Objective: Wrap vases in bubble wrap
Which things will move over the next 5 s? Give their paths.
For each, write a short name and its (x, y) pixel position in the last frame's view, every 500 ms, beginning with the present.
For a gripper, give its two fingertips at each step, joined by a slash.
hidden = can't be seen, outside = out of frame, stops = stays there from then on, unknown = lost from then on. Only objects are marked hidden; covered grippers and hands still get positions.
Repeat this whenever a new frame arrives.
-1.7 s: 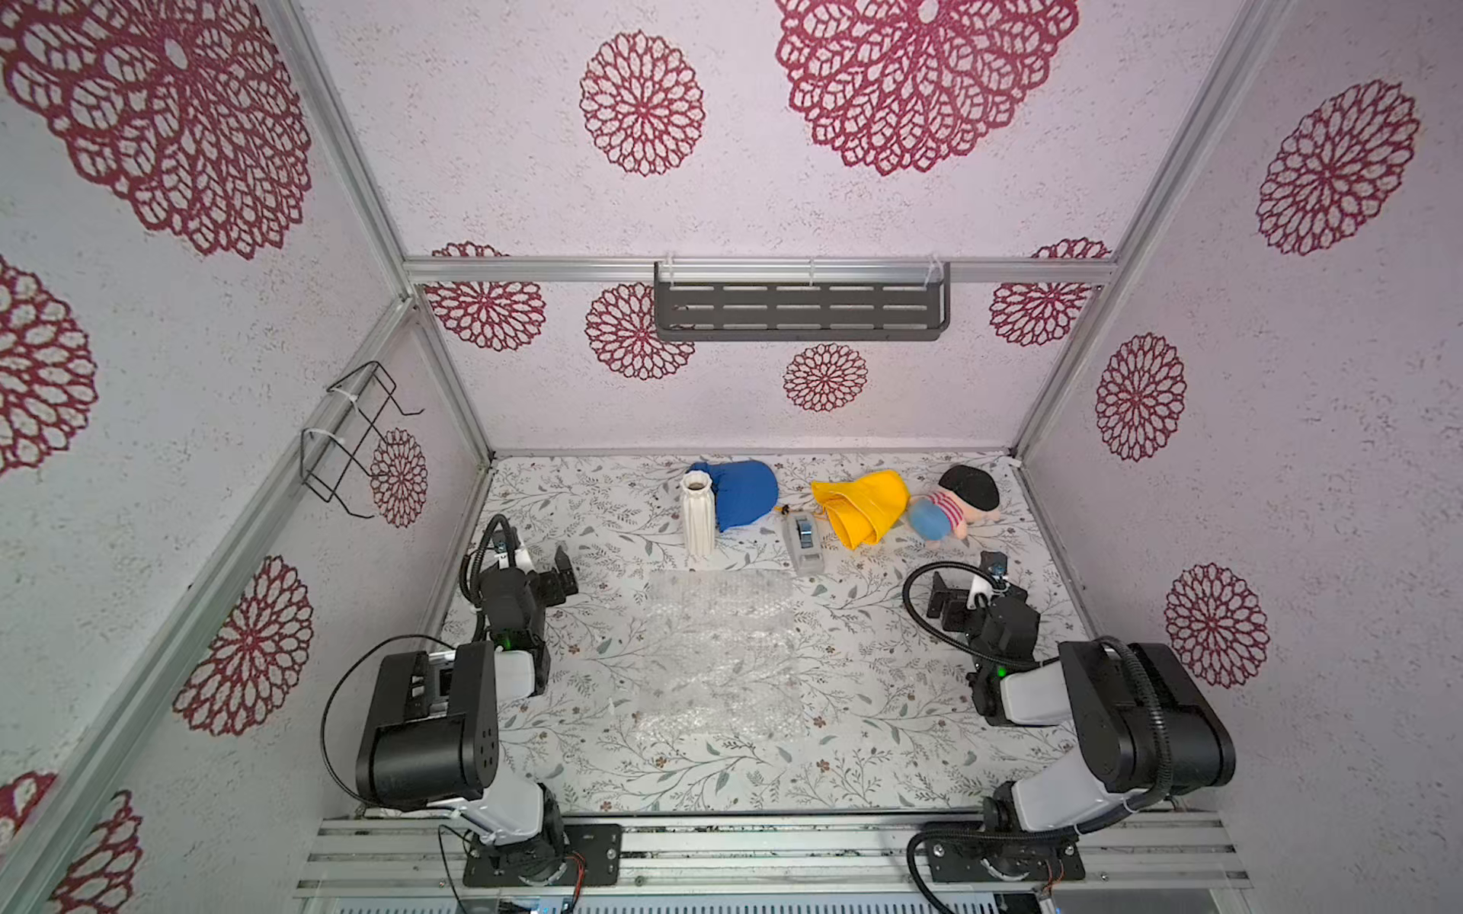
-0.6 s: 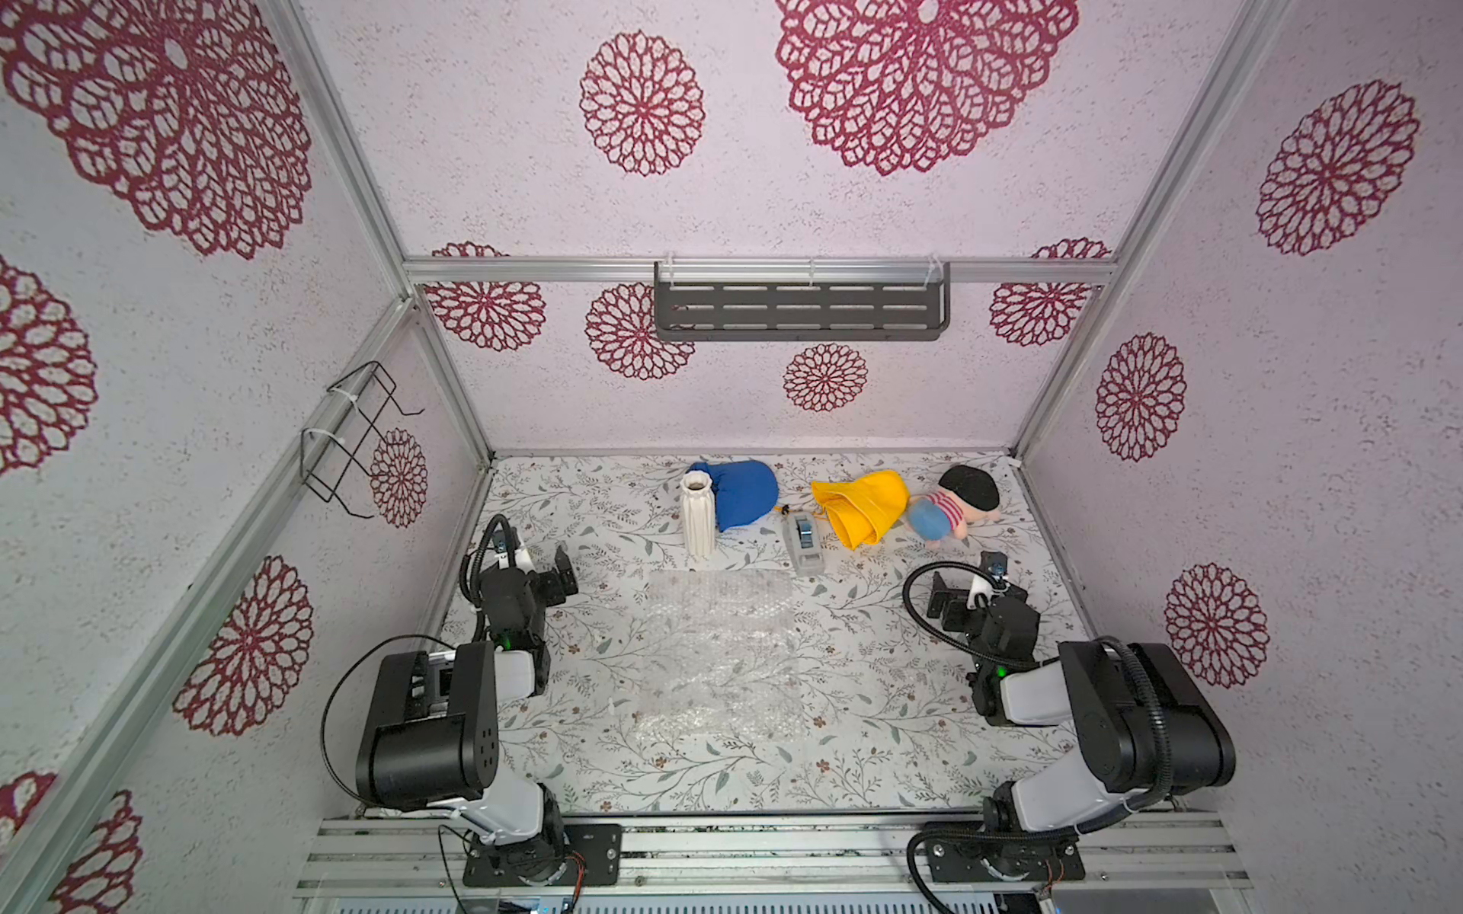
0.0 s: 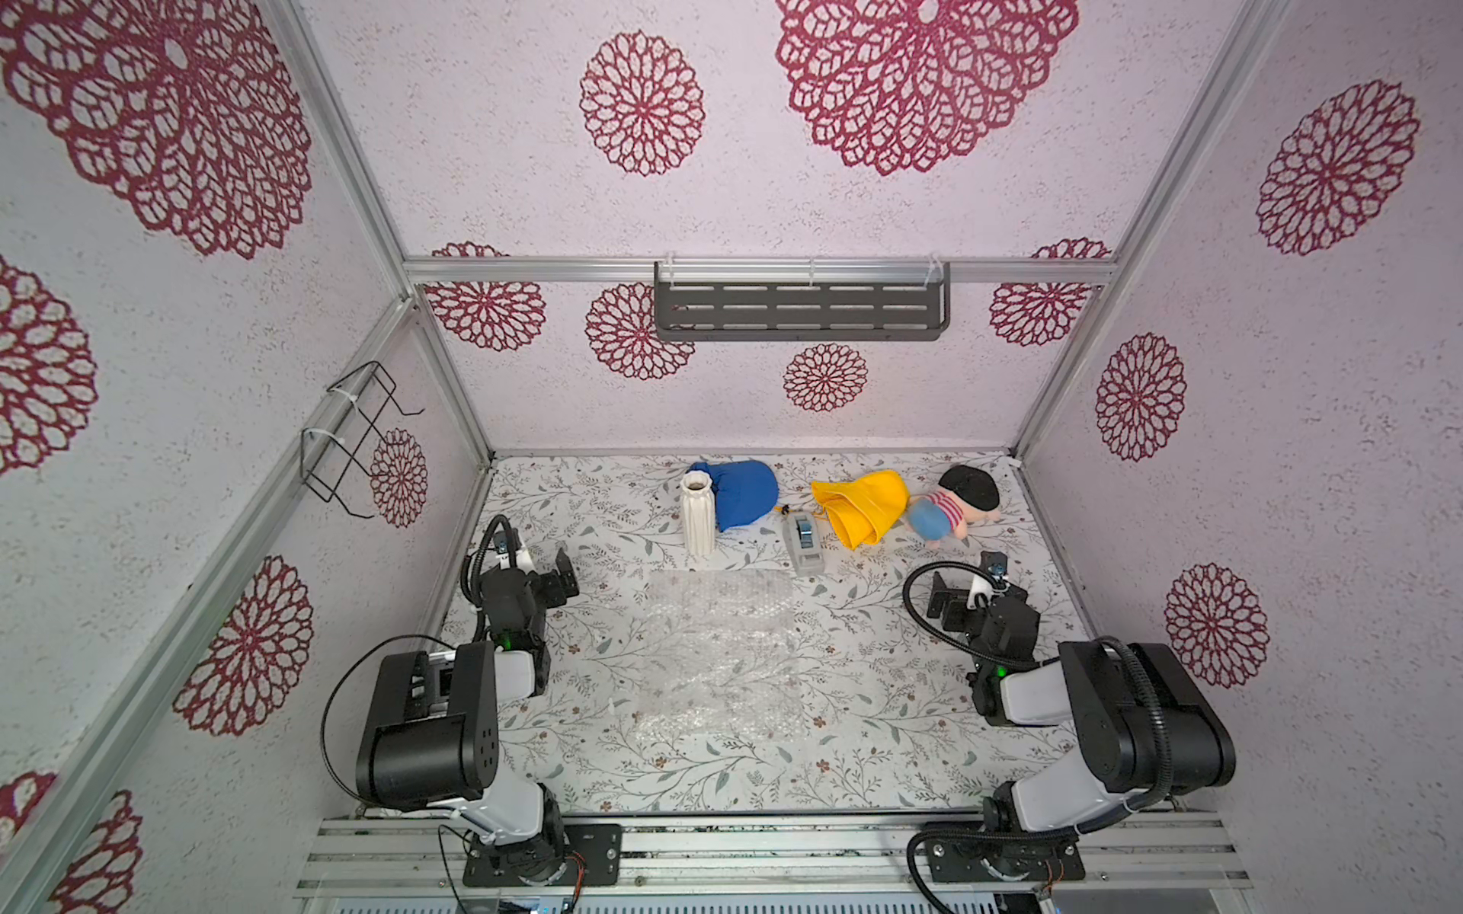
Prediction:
white ribbed vase: (699, 519) (699, 519) (699, 519) (699, 519) (699, 519) (702, 519) (708, 519) (726, 522) (752, 528) (773, 606) (747, 599)
robot's left gripper: (506, 564)/(561, 553) (523, 533)/(580, 525) (597, 568)/(653, 558) (527, 606)/(578, 572) stops
robot's right gripper: (936, 576)/(993, 580) (933, 565)/(992, 566) (953, 499)/(1004, 526) (781, 510)/(831, 505) (702, 522)/(740, 506) (681, 515)/(720, 499) (678, 511)/(712, 498) (688, 512)/(716, 501) (722, 518)/(751, 498) (753, 608)/(775, 583) (717, 603)/(737, 580)

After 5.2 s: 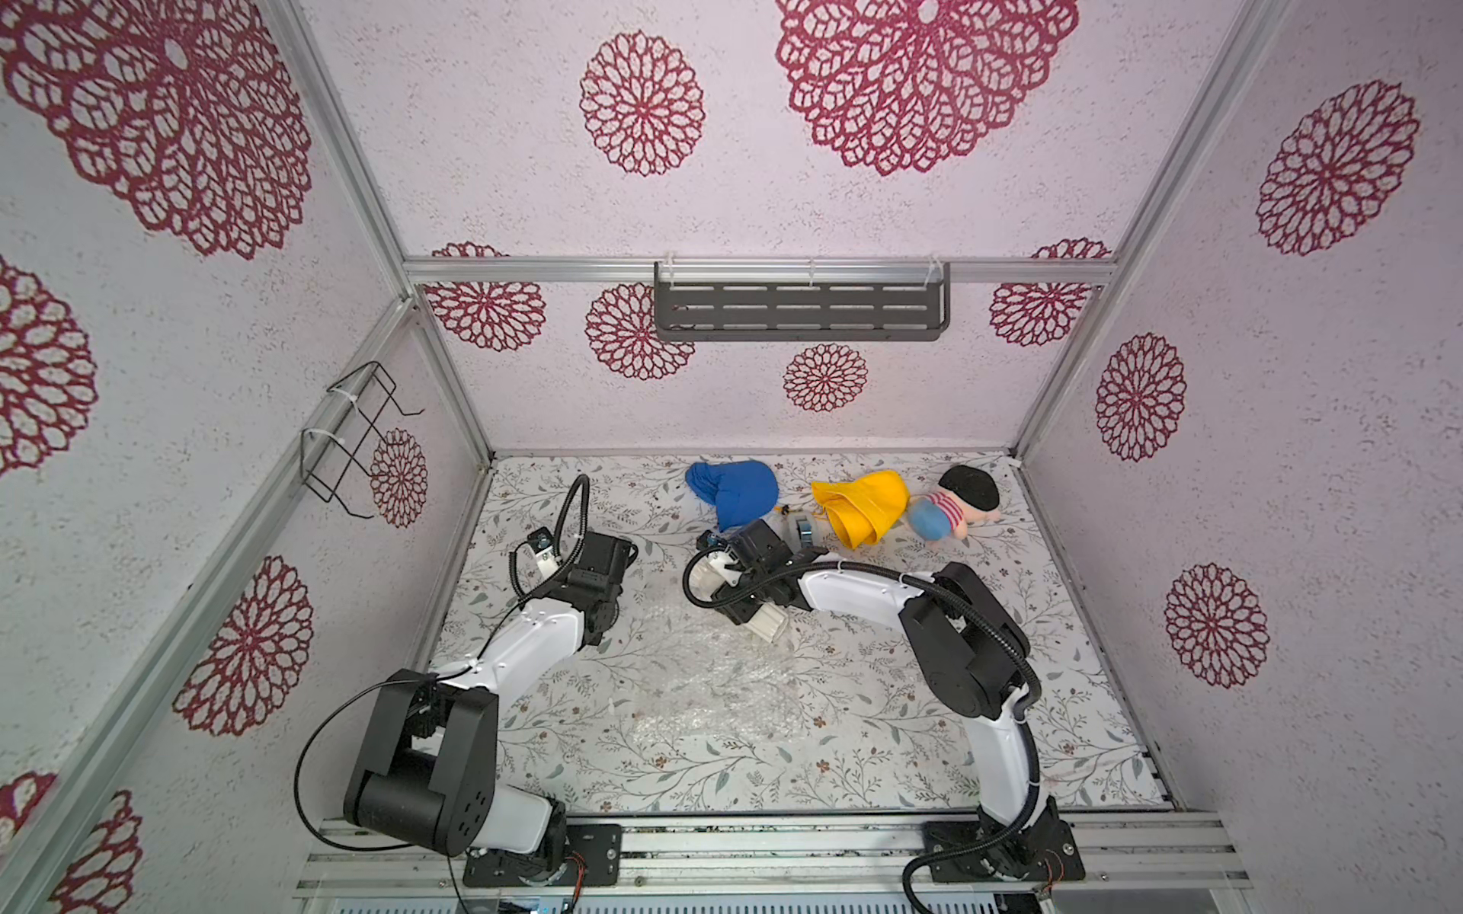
white ribbed vase: (745, 601) (745, 606) (747, 617) (718, 658) (722, 672) stops
robot's left gripper: (534, 609)/(585, 577) (534, 609)/(585, 577) (526, 619)/(575, 584) (521, 648)/(561, 606) stops
robot's right gripper: (715, 606)/(736, 584) (726, 619)/(750, 593) (739, 628)/(757, 600) (720, 681)/(725, 644) (726, 690)/(728, 653) (726, 693)/(728, 655) (726, 695)/(729, 651) (707, 678)/(718, 634) (708, 734)/(715, 704) (720, 734)/(723, 717) (725, 709)/(726, 708)

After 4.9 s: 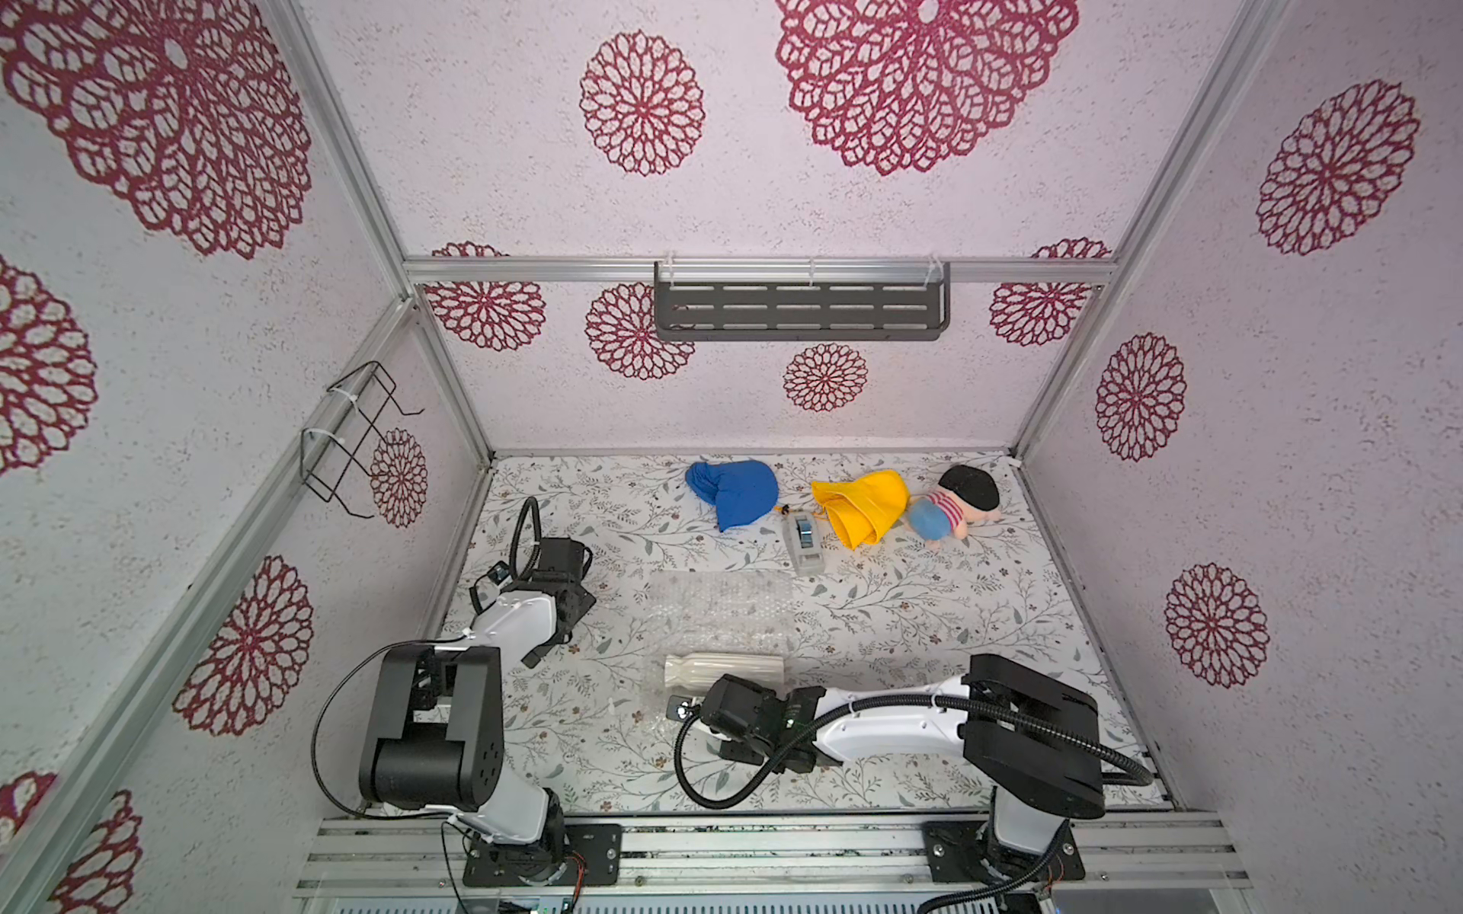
white ribbed vase: (725, 674) (725, 663) (726, 652) (730, 639) (733, 627) (734, 622) (730, 625) (726, 640) stops
clear bubble wrap sheet: (716, 649) (716, 639) (716, 629) (716, 621) (717, 616) (721, 616) (724, 622) (725, 637) stops
robot's left gripper: (525, 647)/(565, 605) (525, 647)/(565, 605) (524, 647)/(565, 605) (523, 644)/(565, 603) (551, 627)/(602, 597) (574, 642)/(634, 619) (607, 622)/(664, 606) (630, 616)/(682, 599) stops
robot's right gripper: (726, 714)/(726, 713) (721, 690)/(721, 689) (713, 666)/(713, 665) (710, 622)/(714, 613) (707, 612)/(713, 604) (715, 602)/(721, 596) (724, 598)/(731, 593) (728, 608)/(737, 602) (767, 625)/(785, 612) (734, 660)/(756, 627) (711, 662)/(733, 624)

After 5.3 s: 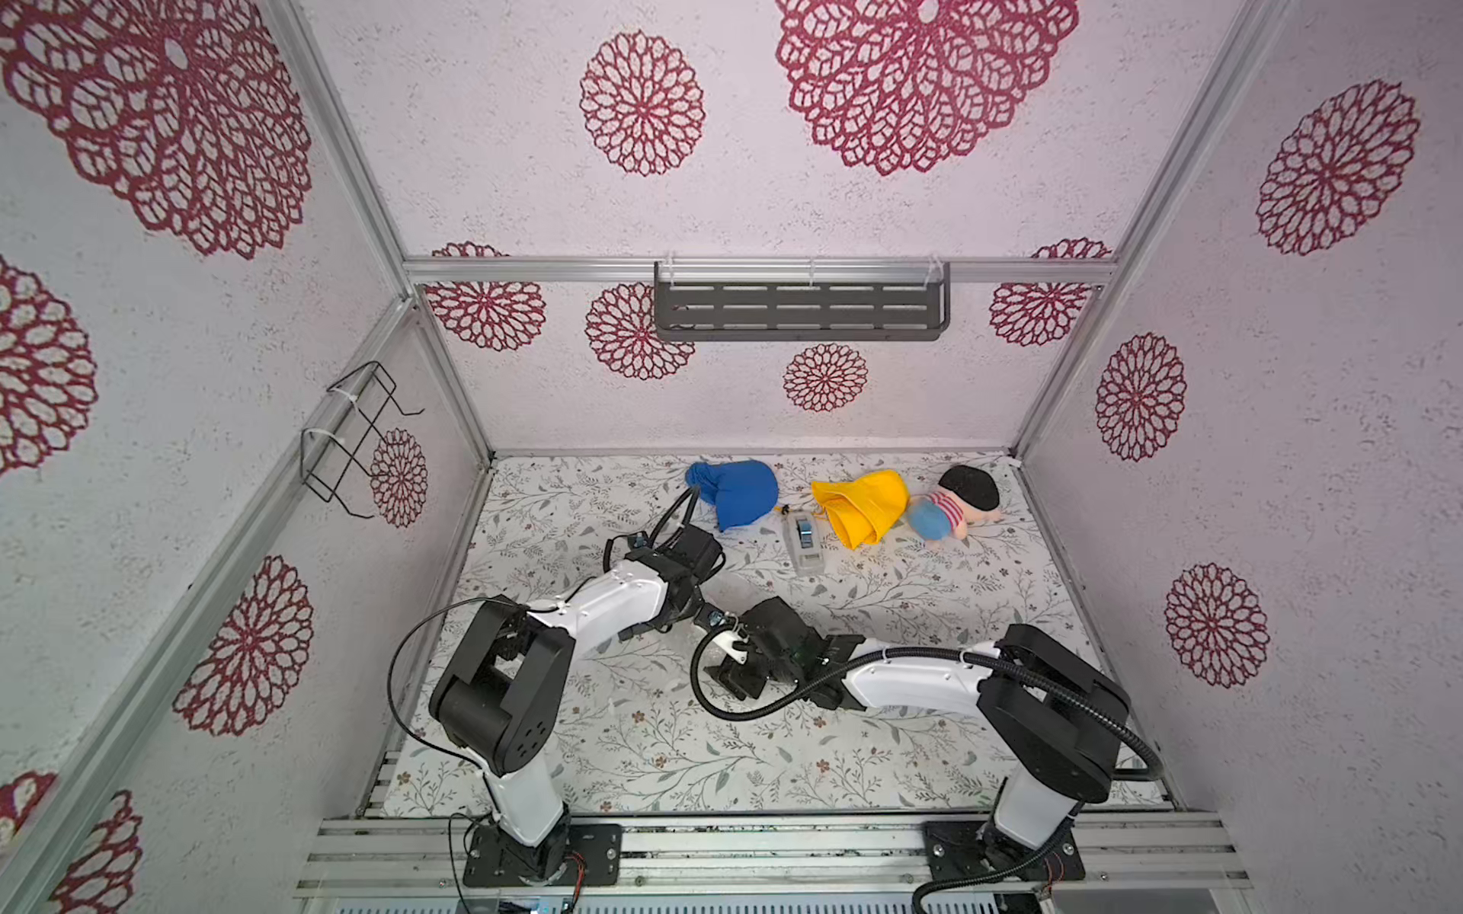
robot's left gripper: (624, 620)/(677, 601) (620, 623)/(673, 606) (603, 602)/(659, 582) (608, 615)/(665, 601) (631, 594)/(687, 586) stops
robot's right gripper: (708, 670)/(729, 632) (706, 664)/(723, 634) (716, 657)/(728, 637) (723, 647)/(729, 640) (723, 648)/(729, 641) (730, 644)/(736, 639) (735, 647)/(752, 633) (720, 672)/(748, 637) (694, 671)/(719, 636) stops

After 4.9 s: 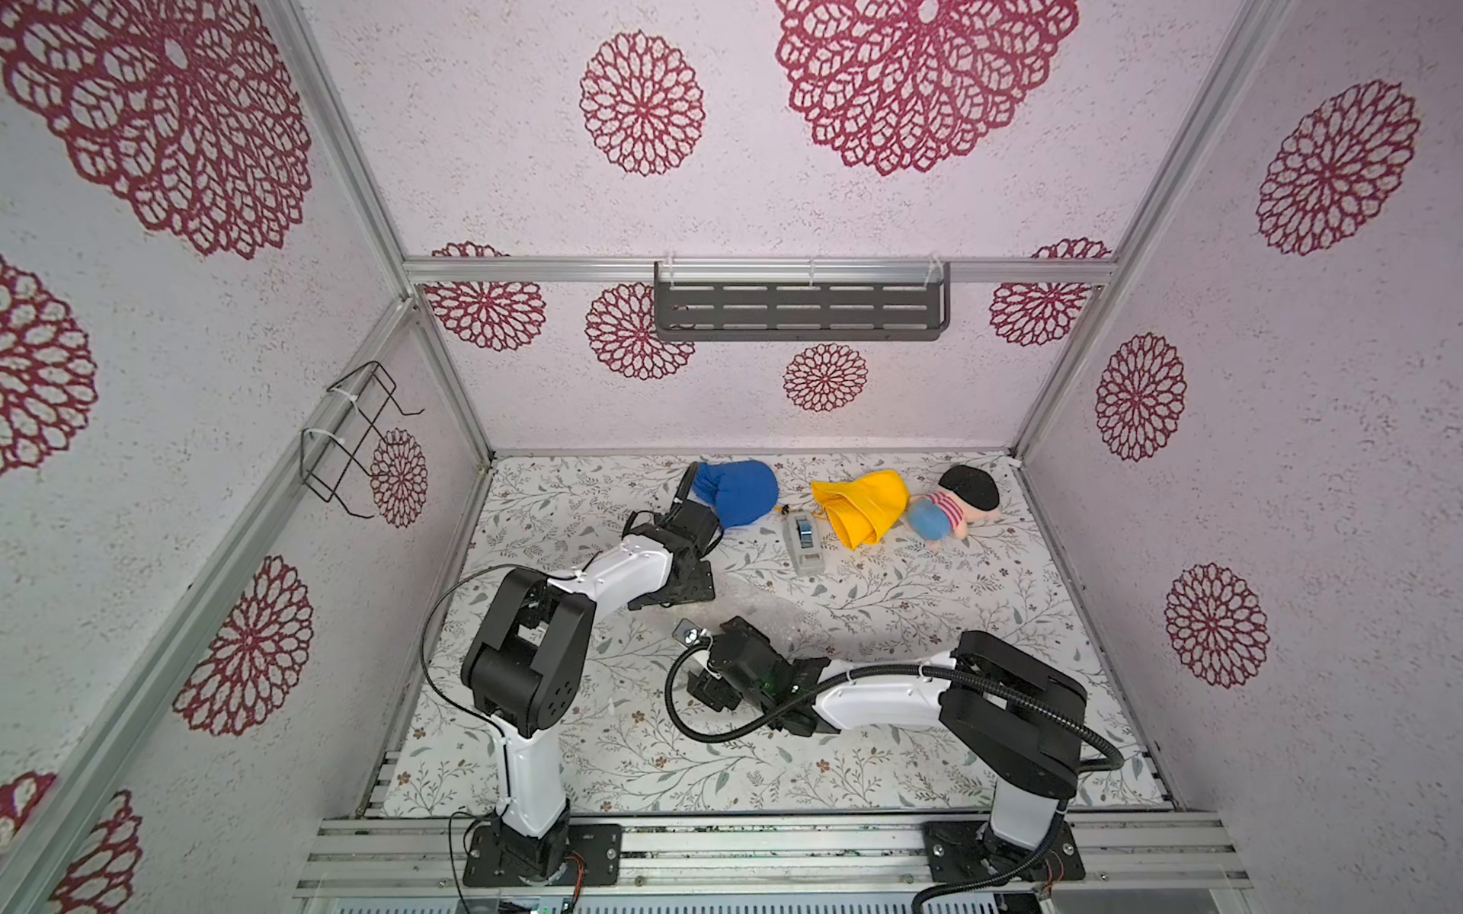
robot's left gripper: (641, 596)/(694, 590) (640, 598)/(693, 592) (639, 602)/(692, 596) (618, 605)/(670, 595) (611, 613)/(661, 585) (671, 630)/(707, 598) (691, 625)/(716, 601) (697, 624)/(723, 605) stops
robot's right gripper: (694, 672)/(724, 628) (705, 664)/(735, 618) (717, 674)/(738, 634) (716, 676)/(733, 645) (702, 661)/(720, 649) (703, 652)/(719, 648) (705, 649)/(721, 648) (708, 652)/(732, 647) (767, 627)/(810, 615) (751, 617)/(772, 616) (737, 627)/(752, 631)

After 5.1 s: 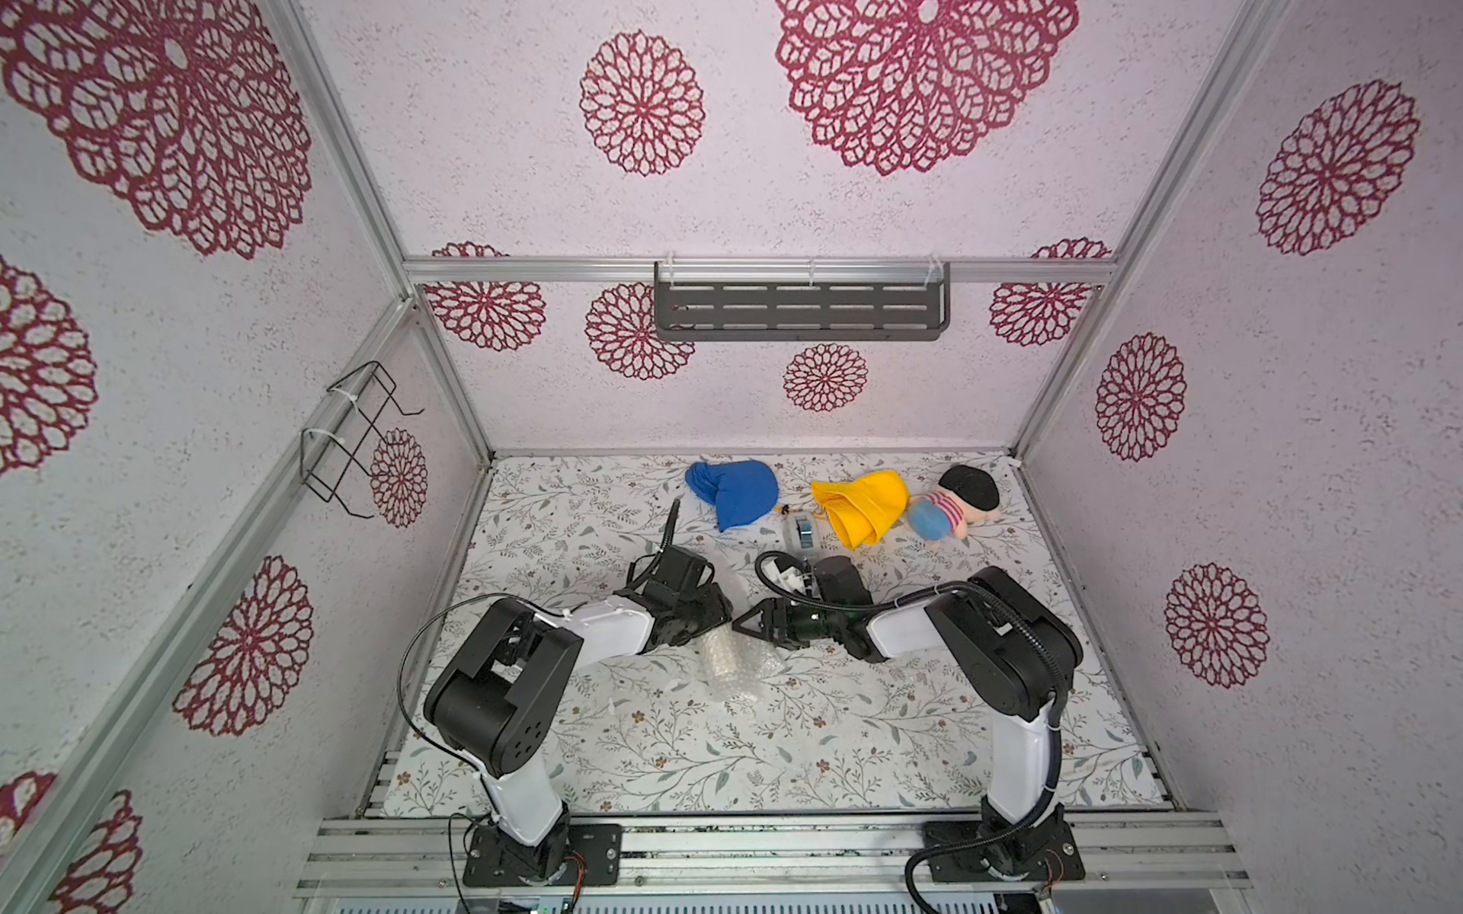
robot's right gripper: (734, 626)/(749, 633) (734, 625)/(748, 633) (743, 637)/(752, 641) (746, 636)/(746, 636) (743, 639)/(745, 639) (735, 644)/(742, 643) (727, 647)/(735, 644) (714, 641)/(722, 636) (715, 644)/(723, 640) (751, 628)/(767, 621) (765, 606)/(779, 613)

